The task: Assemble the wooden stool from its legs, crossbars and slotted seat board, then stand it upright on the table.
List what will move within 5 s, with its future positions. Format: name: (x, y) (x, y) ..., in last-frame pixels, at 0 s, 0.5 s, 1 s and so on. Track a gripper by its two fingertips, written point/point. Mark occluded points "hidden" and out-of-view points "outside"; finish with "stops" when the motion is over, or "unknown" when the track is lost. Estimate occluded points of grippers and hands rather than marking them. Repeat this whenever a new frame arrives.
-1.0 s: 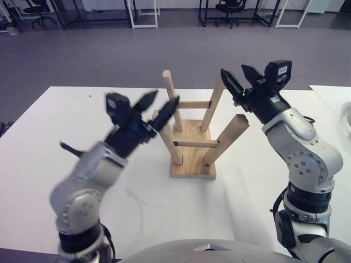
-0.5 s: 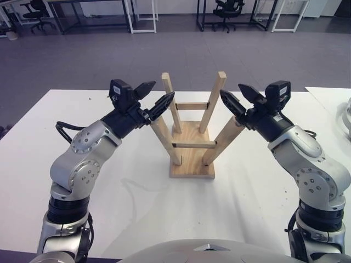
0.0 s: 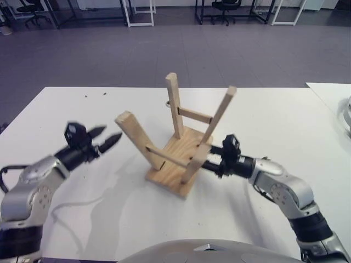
wooden stool: (177, 142) (180, 140) (181, 140) (181, 140) (182, 140) (185, 139) (188, 138) (190, 137) (190, 137) (191, 106) (178, 126)
left gripper: (122, 133)/(106, 127) (138, 150)/(125, 142) (142, 158)/(129, 149) (143, 162)/(129, 154) (144, 167)/(128, 159) (144, 168)/(132, 156) (143, 169)/(136, 154) (154, 164)/(149, 146) (159, 162)/(154, 150) (140, 105)/(137, 109) (134, 108)/(129, 117)
right gripper: (195, 161)/(199, 146) (210, 153)/(219, 140) (214, 157)/(226, 145) (217, 163)/(229, 153) (219, 169)/(232, 161) (221, 168)/(231, 156) (223, 168)/(231, 151) (218, 164)/(225, 145) (218, 163)/(224, 149) (242, 108)/(245, 111) (230, 116)/(228, 130)

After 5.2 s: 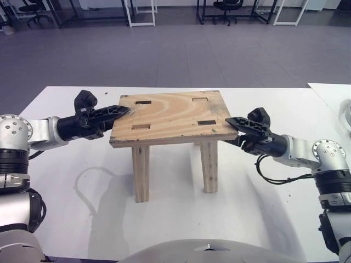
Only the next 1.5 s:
wooden stool: (173, 134) (171, 132) (170, 130) (168, 128)
left gripper: (131, 109)/(125, 120) (124, 112)/(112, 118) (116, 115)/(99, 116) (109, 118)/(86, 115)
right gripper: (225, 119)/(220, 138) (233, 121)/(238, 133) (241, 122)/(256, 128) (250, 123)/(273, 123)

